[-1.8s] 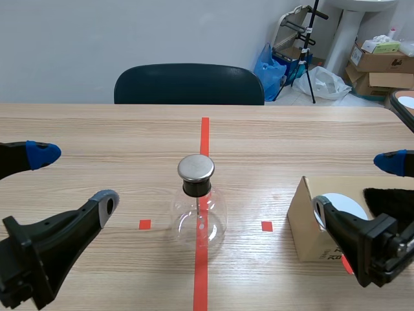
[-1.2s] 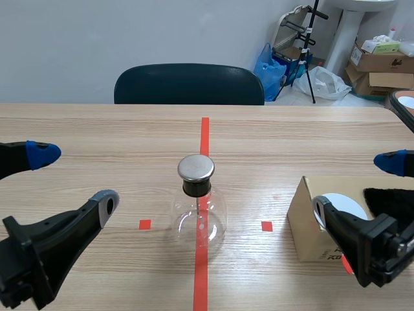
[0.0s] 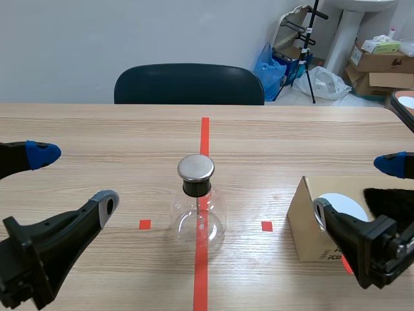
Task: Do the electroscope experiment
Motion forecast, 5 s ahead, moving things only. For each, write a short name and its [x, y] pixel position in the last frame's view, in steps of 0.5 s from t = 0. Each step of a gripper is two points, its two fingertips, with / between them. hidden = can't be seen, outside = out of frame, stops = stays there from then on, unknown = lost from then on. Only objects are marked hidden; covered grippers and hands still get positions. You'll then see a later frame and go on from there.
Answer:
robot's right gripper: [319, 203]/[376, 165] [321, 223]/[374, 169] [343, 294]/[390, 221] [368, 308]/[412, 227] outside [354, 298]/[387, 240] [337, 282]/[365, 230] [334, 281]/[361, 230] [334, 281]/[360, 230] [347, 254]/[348, 253] [347, 254]/[348, 254]

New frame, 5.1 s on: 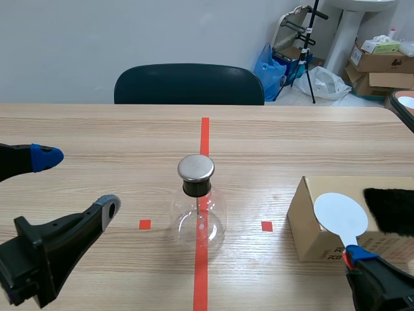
white paddle with red-taped handle: [343, 226] [343, 226] [343, 226] [343, 226] [343, 226] [343, 226] [343, 226] [344, 225] [351, 196] [339, 158] [308, 136]
robot's left gripper: [65, 160]/[115, 199] [65, 160]/[115, 199] [65, 160]/[115, 199] [65, 160]/[115, 199] [65, 160]/[115, 199] [65, 160]/[115, 199] [65, 160]/[115, 199] [65, 160]/[115, 199] [58, 158]/[101, 198] [39, 175]/[66, 212] [72, 206]/[81, 259]
robot's right gripper: [347, 254]/[348, 254] [347, 254]/[348, 254] [347, 254]/[348, 254] [347, 254]/[348, 254] [347, 254]/[348, 254] [347, 254]/[348, 254] [347, 254]/[348, 254] [348, 254]/[348, 253] [355, 231]/[355, 230] [350, 169]/[351, 168] [298, 145]/[299, 144]

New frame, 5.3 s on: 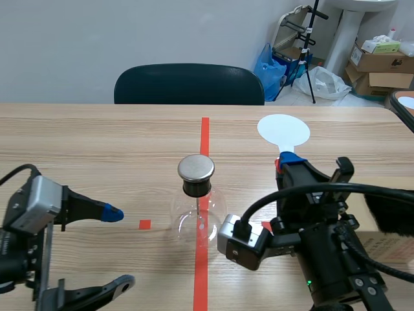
white paddle with red-taped handle: [285, 140] [281, 142] [278, 144] [275, 146] stops
robot's left gripper: [124, 219]/[134, 274] [144, 209]/[144, 209] [158, 211]/[158, 211] [162, 215]/[162, 215] stops
robot's right gripper: [280, 160]/[280, 159] [271, 166]/[271, 165] stops

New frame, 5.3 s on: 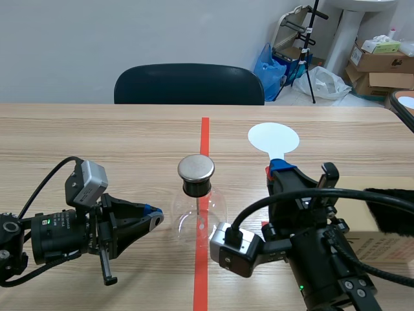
white paddle with red-taped handle: [275, 147] [261, 149] [225, 160] [202, 169] [199, 170] [211, 165] [282, 149] [316, 146] [282, 148] [223, 160] [199, 170]
robot's right gripper: [271, 166]/[271, 165] [269, 167]/[269, 166] [223, 183]/[223, 182] [207, 193]/[207, 192] [207, 193]/[207, 192] [209, 191]/[209, 190] [279, 165]/[279, 164] [312, 163]/[313, 162] [276, 166]/[276, 165] [225, 182]/[225, 181] [206, 193]/[206, 192]

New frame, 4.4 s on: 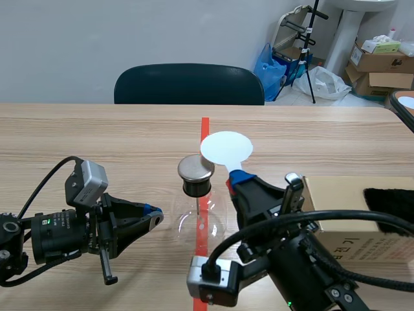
white paddle with red-taped handle: [230, 157] [199, 170] [199, 170] [214, 164] [252, 154] [298, 145] [305, 145] stops
robot's right gripper: [232, 179]/[232, 178] [206, 193]/[206, 192] [206, 193]/[206, 192] [206, 193]/[206, 192] [254, 170]/[254, 170] [296, 163]/[296, 162] stops

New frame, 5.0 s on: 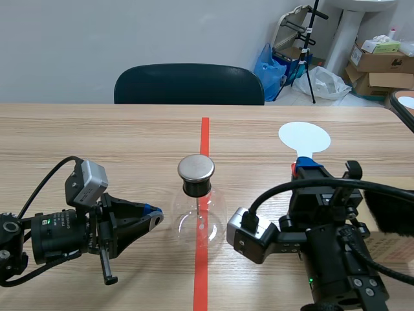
white paddle with red-taped handle: [305, 145] [305, 145] [305, 145] [305, 145] [307, 146] [346, 153] [386, 160] [410, 172] [410, 192] [410, 211] [405, 221]
robot's left gripper: [162, 214]/[162, 214] [162, 214]/[162, 214] [162, 214]/[162, 214] [162, 214]/[162, 214] [162, 214]/[162, 214] [162, 214]/[162, 214] [162, 212]/[162, 212] [118, 222]/[118, 222] [56, 211]/[46, 273] [44, 188]/[19, 299] [47, 193]/[23, 304]
robot's right gripper: [297, 163]/[297, 162] [297, 163]/[297, 162] [297, 163]/[297, 162] [297, 163]/[297, 162] [298, 164]/[299, 163] [345, 173]/[345, 172] [400, 207]/[401, 206] outside outside outside [408, 259]/[409, 258]

